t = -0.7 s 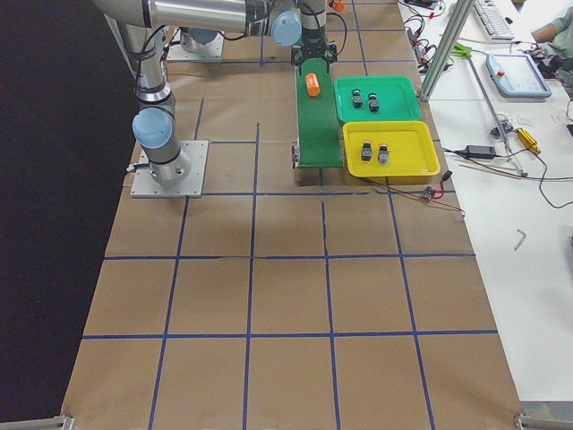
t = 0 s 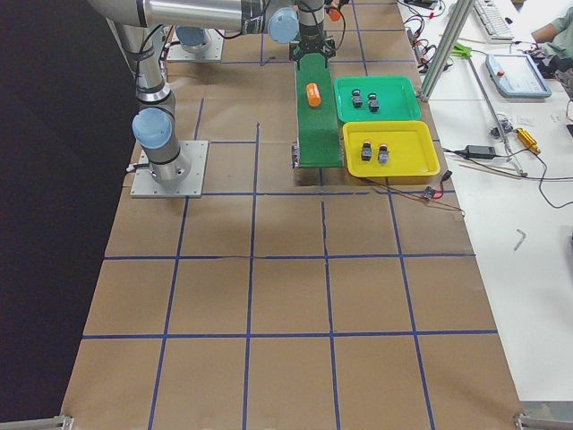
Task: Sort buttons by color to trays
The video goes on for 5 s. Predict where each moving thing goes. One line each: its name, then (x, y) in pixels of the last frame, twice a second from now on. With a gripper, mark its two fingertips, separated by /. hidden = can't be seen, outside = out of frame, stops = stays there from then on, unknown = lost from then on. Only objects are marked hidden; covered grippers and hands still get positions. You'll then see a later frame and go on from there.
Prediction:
orange cylinder: (313, 94) (314, 103) (314, 112) (315, 121) (316, 131) (316, 141) (318, 155) (321, 181) (324, 200) stops
orange cylinder: (333, 13) (324, 27) (315, 41) (311, 51) (311, 57) (311, 64) (313, 72) (314, 78) (314, 85) (315, 95) (316, 104)
robot's left gripper: (333, 17)/(324, 16) (318, 35)/(308, 34) (317, 40)/(305, 39) (321, 29)/(303, 32) (309, 5)/(298, 13) outside outside outside outside stops
robot's right gripper: (300, 69)/(325, 67) (298, 69)/(323, 67) (298, 65)/(323, 64) (298, 65)/(323, 64) (299, 63)/(324, 64) (304, 60)/(327, 67) (305, 52)/(318, 66) (297, 42)/(299, 59) (293, 47)/(295, 64) (297, 52)/(296, 70) (300, 52)/(299, 69)

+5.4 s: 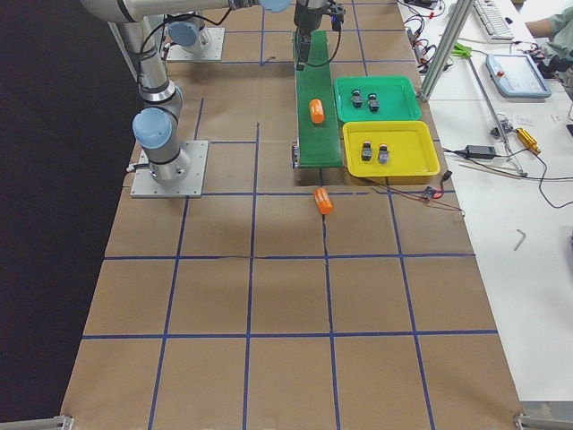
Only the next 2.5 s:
orange cylinder: (316, 111) (317, 120) (318, 130) (319, 139) (320, 149) (320, 158)

